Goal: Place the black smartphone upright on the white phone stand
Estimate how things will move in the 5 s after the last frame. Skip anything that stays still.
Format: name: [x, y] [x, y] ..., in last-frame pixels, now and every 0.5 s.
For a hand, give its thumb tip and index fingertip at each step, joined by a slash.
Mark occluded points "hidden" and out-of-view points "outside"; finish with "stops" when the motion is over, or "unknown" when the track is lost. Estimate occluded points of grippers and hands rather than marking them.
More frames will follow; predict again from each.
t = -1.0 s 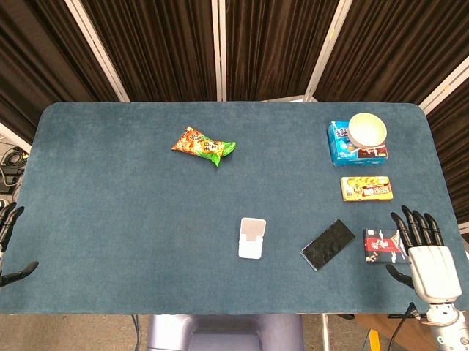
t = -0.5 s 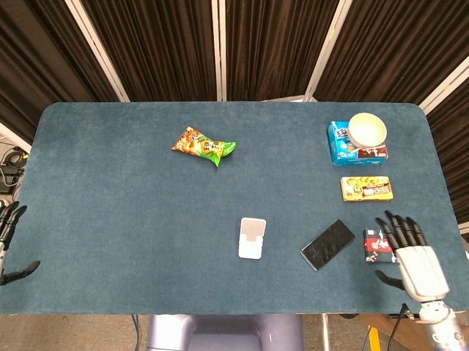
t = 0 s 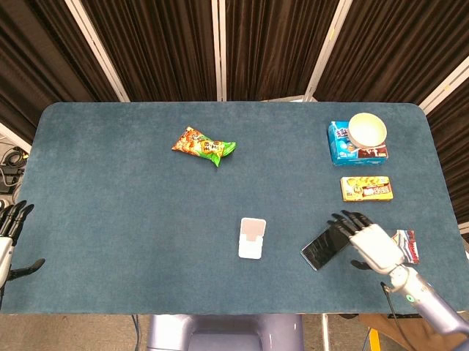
black smartphone: [328, 244] [328, 244] [328, 244] [328, 244] [331, 234] [329, 210] [296, 207] [264, 210] [254, 211] [258, 215] [259, 221]
left robot hand: [45, 260]/[34, 205] [45, 257]/[35, 203] [46, 257]/[36, 203] [47, 257]/[37, 203] [48, 258]/[39, 204] [47, 258]/[36, 204] [44, 256]/[32, 202] [41, 253]/[27, 199] stops
right robot hand: [351, 262]/[328, 222] [330, 266]/[297, 242] [329, 260]/[300, 239] [332, 255]/[304, 237] [338, 245]/[311, 231] [341, 219]/[309, 198] [308, 214]/[265, 207] [276, 215]/[226, 217] [267, 214]/[216, 219] [272, 220]/[220, 222] [273, 223]/[224, 226]

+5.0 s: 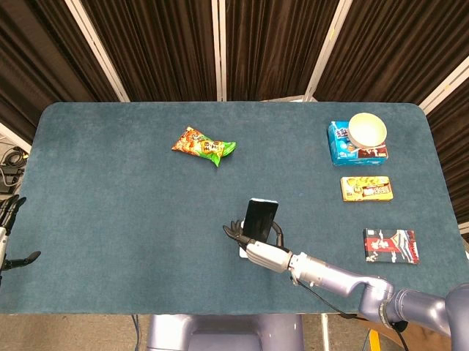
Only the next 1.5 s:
right robot hand: [273, 223]/[224, 226] [268, 227]/[221, 233] [273, 224]/[224, 230] [326, 214]/[299, 188]

